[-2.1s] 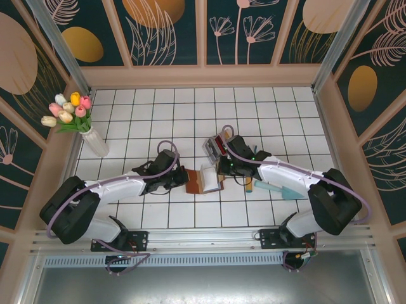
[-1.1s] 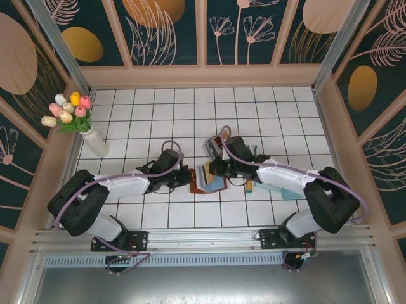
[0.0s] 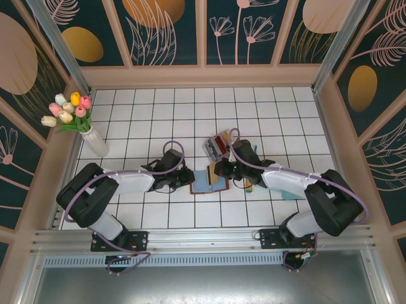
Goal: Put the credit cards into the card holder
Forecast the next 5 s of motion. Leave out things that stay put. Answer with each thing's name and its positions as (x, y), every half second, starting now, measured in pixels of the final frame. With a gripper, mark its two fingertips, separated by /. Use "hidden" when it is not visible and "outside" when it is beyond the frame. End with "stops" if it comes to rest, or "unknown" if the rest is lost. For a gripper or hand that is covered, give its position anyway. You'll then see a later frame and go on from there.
gold credit card: (213, 174) (212, 175) (212, 176) (213, 177) (213, 178) (212, 178) (209, 179) (207, 179) (206, 180) (204, 180) (202, 181)
robot's right gripper: (215, 170)/(215, 170) (216, 175)/(216, 175) (213, 174)/(213, 174) (216, 177)/(216, 177) (214, 176)/(214, 176) (217, 175)/(217, 175) (212, 175)/(213, 175) (208, 176)/(208, 176) (210, 177)/(214, 179) (207, 179)/(208, 180) (211, 160)/(217, 161)

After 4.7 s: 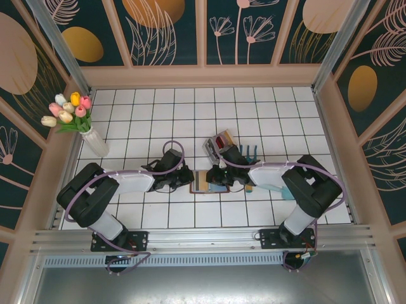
black credit card: (214, 148) (214, 148) (214, 148) (214, 148) hidden hidden (217, 148) (219, 144) (215, 138) (213, 139) (210, 155)
robot's left gripper: (191, 179)/(193, 178) (191, 178)/(193, 178) (189, 178)/(193, 177) (189, 178)/(194, 177) (189, 178)/(194, 177) (189, 178)/(193, 177) (189, 179)/(193, 178) (186, 170)/(195, 167) (203, 145)/(208, 139) (207, 142)/(207, 142) (201, 154)/(201, 154)
robot's right gripper: (207, 179)/(208, 180) (214, 139)/(222, 139) (212, 144)/(219, 141) (212, 147)/(218, 144) (215, 145)/(220, 142) (216, 144)/(219, 142) (217, 140)/(219, 139) (219, 133)/(220, 133) (219, 136)/(219, 136) (219, 137)/(219, 137) (219, 154)/(228, 157)

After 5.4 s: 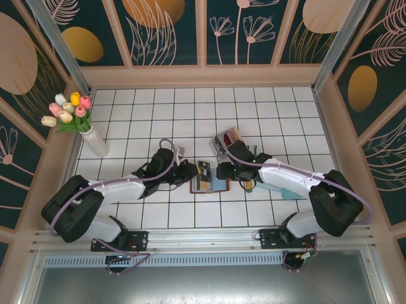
black credit card: (204, 172) (207, 178) (205, 177) (204, 177) (209, 179) (213, 181) stops
robot's left gripper: (199, 171)/(200, 171) (202, 178)/(202, 177) (201, 177)/(201, 177) (200, 177)/(200, 177) (205, 179)/(205, 179) (207, 181)/(208, 181) (206, 182)/(211, 180) (198, 174)/(208, 170) (203, 152)/(213, 147) (210, 148)/(217, 143) (211, 149)/(217, 145)
robot's right gripper: (221, 173)/(236, 174) (227, 176)/(231, 176) (229, 176)/(231, 176) (228, 177)/(230, 177) (227, 177)/(228, 177) (226, 177)/(227, 177) (226, 178)/(228, 178) (228, 140)/(237, 141) (228, 138)/(235, 136) (228, 139)/(234, 137) (228, 141)/(234, 138)

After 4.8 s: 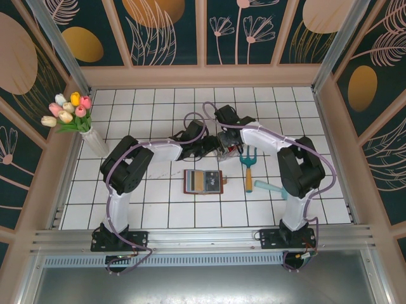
red credit card: (229, 144) (229, 144) (229, 144) (229, 144) (229, 144) (229, 142) (227, 133) (220, 126) (220, 125) (221, 138) (222, 155)
robot's left gripper: (211, 149)/(217, 145) (212, 148)/(217, 145) (212, 148)/(217, 145) (212, 148)/(217, 145) (212, 148)/(217, 145) (212, 148)/(217, 145) (206, 144)/(216, 139) (214, 128)/(218, 122) (217, 125)/(217, 124) (218, 130)/(219, 127) (181, 168)/(192, 162)
robot's right gripper: (228, 140)/(235, 137) (229, 139)/(234, 137) (230, 138)/(233, 137) (231, 137)/(234, 136) (232, 136)/(232, 136) (231, 134)/(232, 134) (232, 124)/(233, 124) (225, 123)/(225, 123) (226, 124)/(227, 125) (226, 125)/(226, 125) (218, 165)/(218, 165)

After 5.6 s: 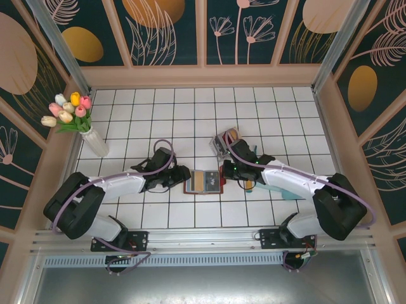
red credit card: (223, 175) (221, 175) (219, 174) (218, 172) (222, 173) (227, 174) (225, 175) (223, 175) (228, 177) (226, 177) (213, 175)
robot's left gripper: (182, 179)/(189, 176) (186, 179)/(188, 178) (187, 179)/(188, 179) (188, 179)/(189, 179) (189, 179)/(189, 179) stops
robot's right gripper: (225, 172)/(225, 172) (224, 173)/(224, 173) (221, 170)/(222, 170) (218, 170)/(218, 170) (221, 169)/(222, 169) (229, 168)/(229, 168) (228, 171)/(228, 171) (226, 173)/(226, 173) (232, 174)/(232, 174) (226, 175)/(227, 175) (215, 171)/(215, 171)

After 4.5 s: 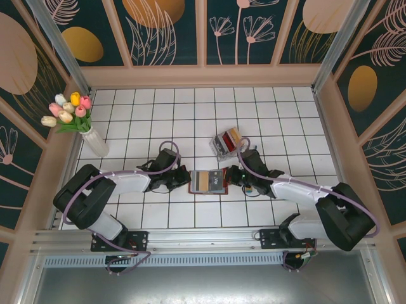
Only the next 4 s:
black credit card: (217, 181) (205, 181) (204, 181) (204, 181) (204, 181) (204, 181) (203, 181) hidden hidden
red credit card: (226, 177) (213, 175) (216, 172) (216, 179) (214, 179) (213, 180) (210, 181) (208, 182) (206, 182)
robot's right gripper: (226, 175)/(227, 175) (216, 171)/(216, 171) (219, 170)/(219, 170) (219, 176)/(219, 176) (215, 177)/(215, 177) (216, 179)/(216, 179) (212, 179)/(212, 179) (207, 180)/(208, 180) (210, 181)/(212, 182)

